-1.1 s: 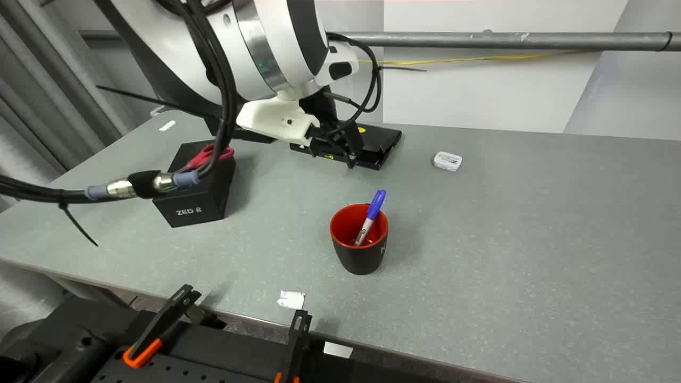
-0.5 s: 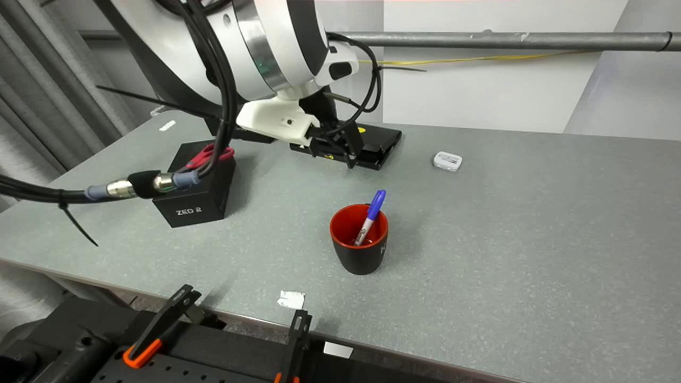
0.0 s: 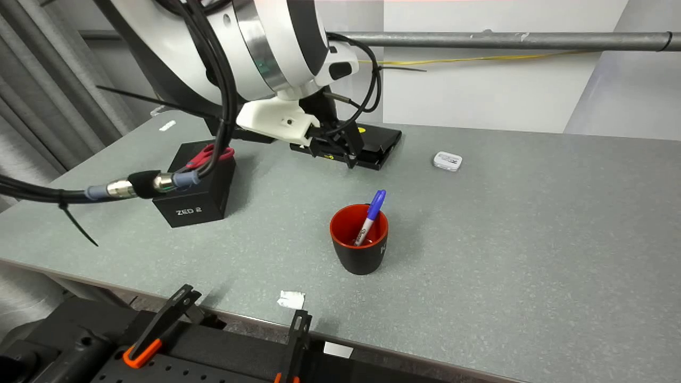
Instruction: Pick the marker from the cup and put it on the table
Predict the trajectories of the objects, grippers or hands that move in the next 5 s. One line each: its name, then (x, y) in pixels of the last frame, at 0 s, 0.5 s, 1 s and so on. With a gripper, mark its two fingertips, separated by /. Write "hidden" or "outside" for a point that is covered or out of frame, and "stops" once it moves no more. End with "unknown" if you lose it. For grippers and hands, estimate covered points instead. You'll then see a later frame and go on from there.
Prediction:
robot gripper: (351, 165)/(315, 153) (358, 162)/(316, 150) (364, 159)/(317, 146) (370, 161)/(320, 149) (376, 177)/(329, 165) (383, 193)/(337, 180) (403, 200)/(358, 184) (417, 204)/(374, 185) (413, 205)/(370, 185) (405, 202)/(371, 187) (396, 198)/(374, 189)

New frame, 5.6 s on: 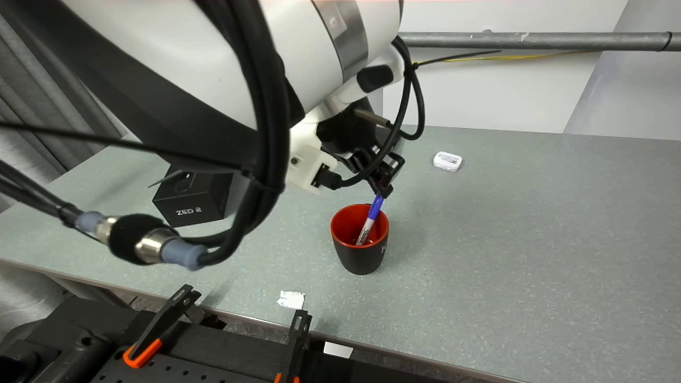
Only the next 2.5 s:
marker with blue cap: (369, 222) (352, 184) (336, 146) (320, 148) (305, 175) (290, 203)
robot gripper: (385, 194)/(379, 191) (366, 152)/(359, 150) (347, 111)/(339, 108) (335, 110)/(322, 106) (328, 137)/(307, 130) (321, 163)/(292, 154)

